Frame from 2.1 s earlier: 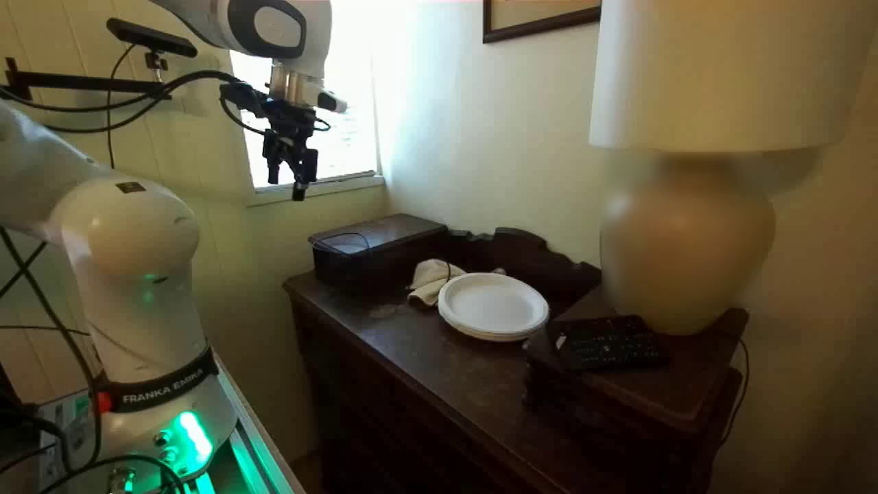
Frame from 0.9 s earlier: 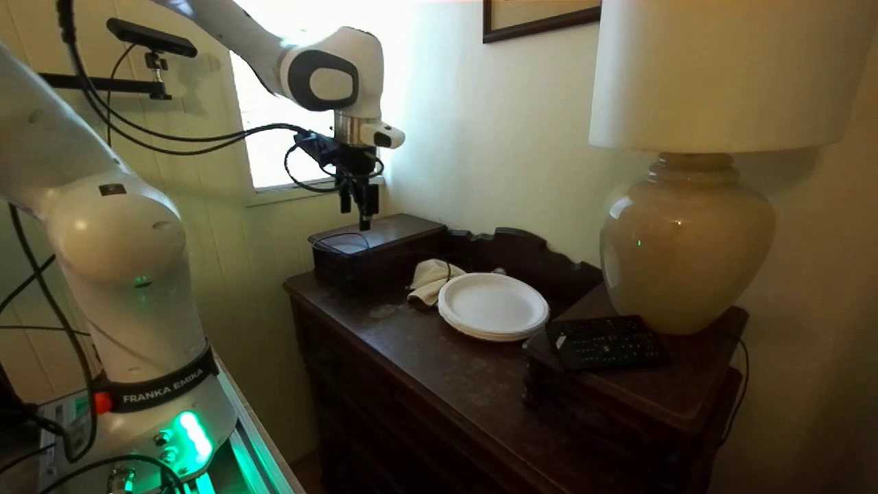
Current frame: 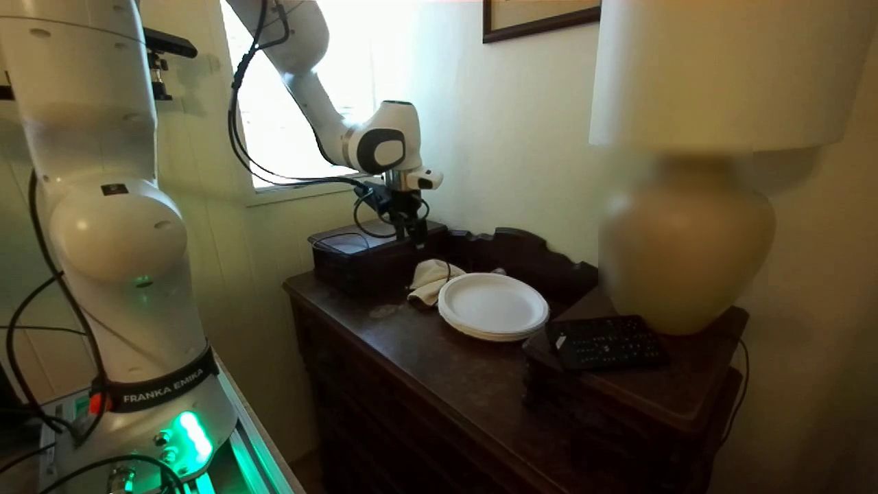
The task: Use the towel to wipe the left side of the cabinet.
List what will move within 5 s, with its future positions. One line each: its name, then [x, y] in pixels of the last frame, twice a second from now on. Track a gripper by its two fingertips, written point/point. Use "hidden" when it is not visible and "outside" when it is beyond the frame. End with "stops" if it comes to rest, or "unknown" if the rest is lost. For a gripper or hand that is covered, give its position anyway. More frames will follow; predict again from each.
cream towel: [435, 281] [435, 281] [435, 281] [435, 283] [436, 284] [438, 282] [440, 278] [431, 264] [420, 261] [411, 249] [403, 230]
gripper: [419, 255]/[402, 241] [421, 256]/[405, 242] [432, 273]/[419, 258] [441, 281]/[430, 266] [444, 286]/[434, 272] [446, 285]/[441, 279] [444, 276]/[443, 274] [433, 249]/[432, 247] [413, 238]/[412, 237] [405, 231]/[404, 229] [405, 206]/[405, 204]

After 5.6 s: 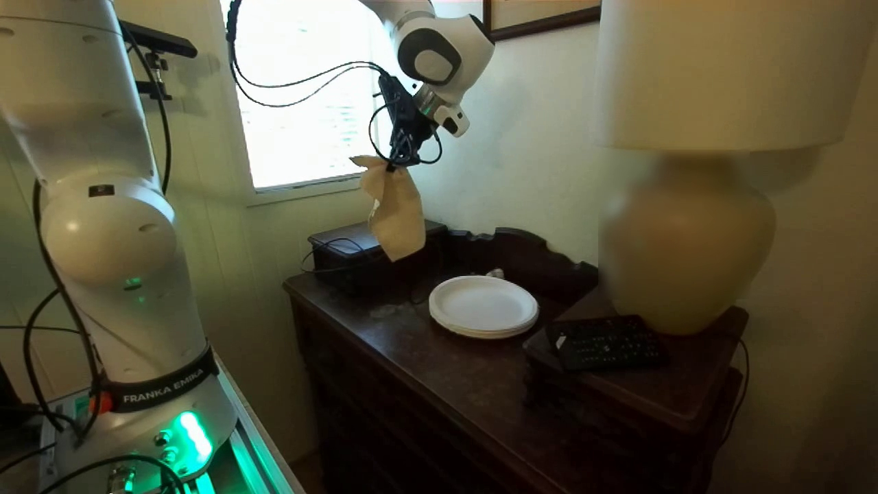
cream towel: [394, 207] [387, 195] [375, 202] [367, 212] [370, 215] [374, 221] [377, 225] [375, 227] [369, 230] [357, 236] [379, 234]
thin black cable: [372, 268] [372, 268] [372, 268] [372, 268] [372, 268] [372, 268] [372, 268] [372, 268] [371, 268] [369, 277] [368, 285]
gripper: [390, 172]/[389, 170] [385, 154]/[384, 152] [359, 174]/[357, 171] [361, 188]/[360, 186] [368, 196]/[366, 194] [372, 211]/[370, 210] [375, 219]/[373, 217] [371, 223]/[369, 221] [367, 230]/[365, 228] [347, 234]/[345, 232] [381, 237]/[379, 235]

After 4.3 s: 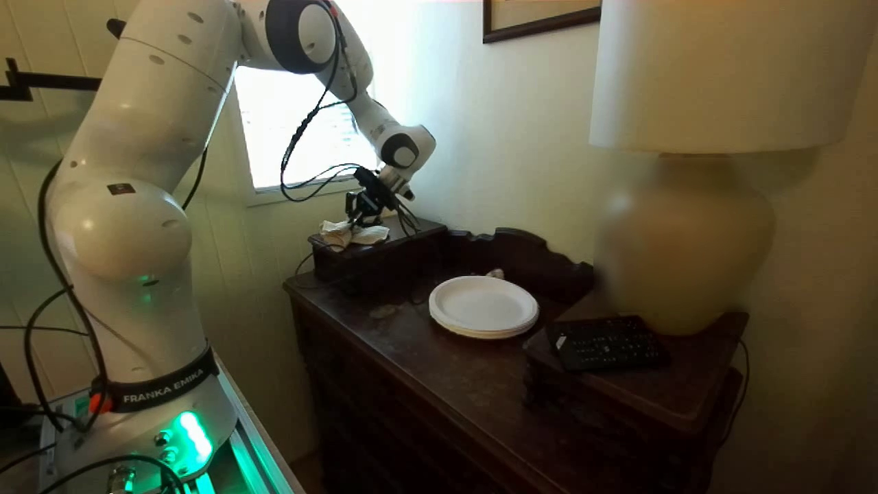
cream towel: [353, 235] [367, 237] [402, 229] [389, 226] [376, 222] [355, 229] [350, 235] [373, 233] [400, 231] [407, 226] [395, 223]
gripper: [349, 233]/[347, 231] [369, 240]/[367, 238] [403, 230]/[401, 229] [403, 225]/[401, 224] [379, 225]/[377, 223] [359, 230]/[357, 229] [352, 237]/[350, 235] [377, 237]/[375, 235] [401, 232]/[399, 231] [411, 228]/[410, 227] [403, 223]/[401, 222]

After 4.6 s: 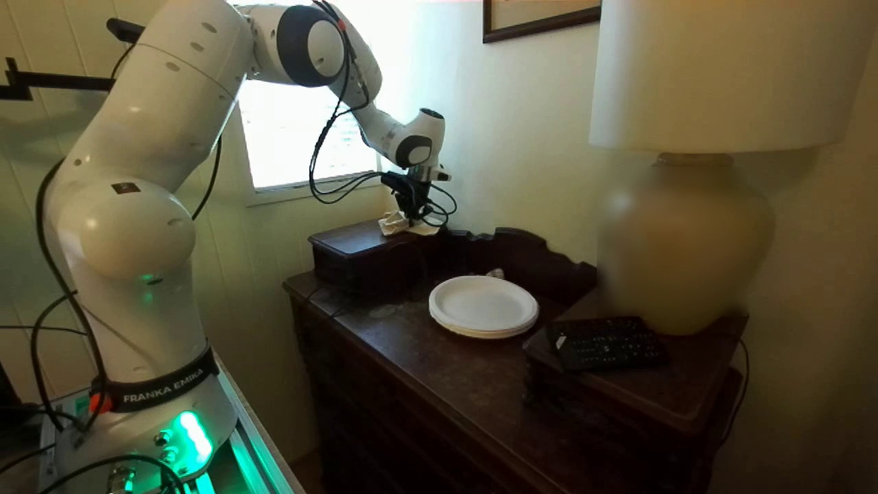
cream towel: [407, 225] [391, 223] [377, 222] [378, 228] [379, 235] [388, 236] [411, 229] [425, 226] [441, 236] [458, 264] [470, 292]
gripper: [411, 227]/[409, 226] [400, 223]/[398, 222] [379, 225]/[377, 224] [365, 233]/[363, 232] [371, 240]/[370, 239] [387, 235]/[385, 234] [404, 205]/[402, 204] [422, 193]/[420, 192] [435, 202]/[434, 201] [464, 235]/[462, 234] [469, 276]/[469, 275]

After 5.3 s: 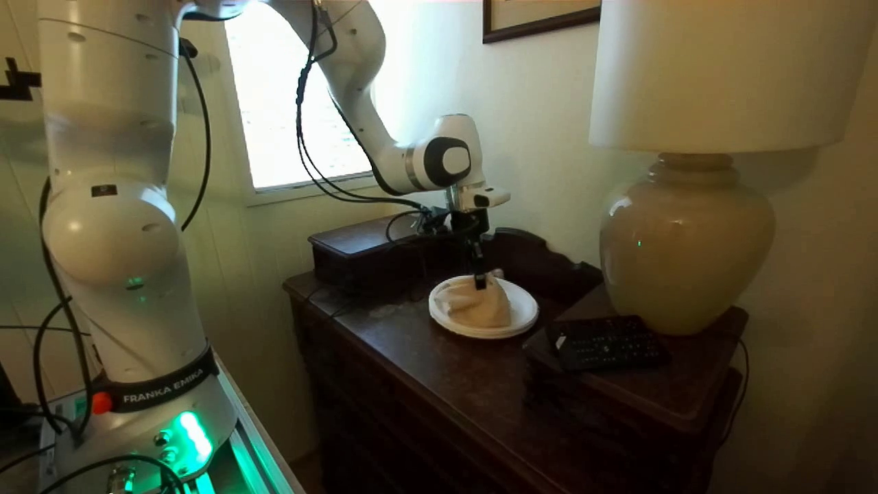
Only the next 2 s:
gripper: [482, 288]/[481, 287] [489, 283]/[487, 279] [472, 260]/[465, 248] [453, 232]/[440, 223] [450, 209]/[431, 206]

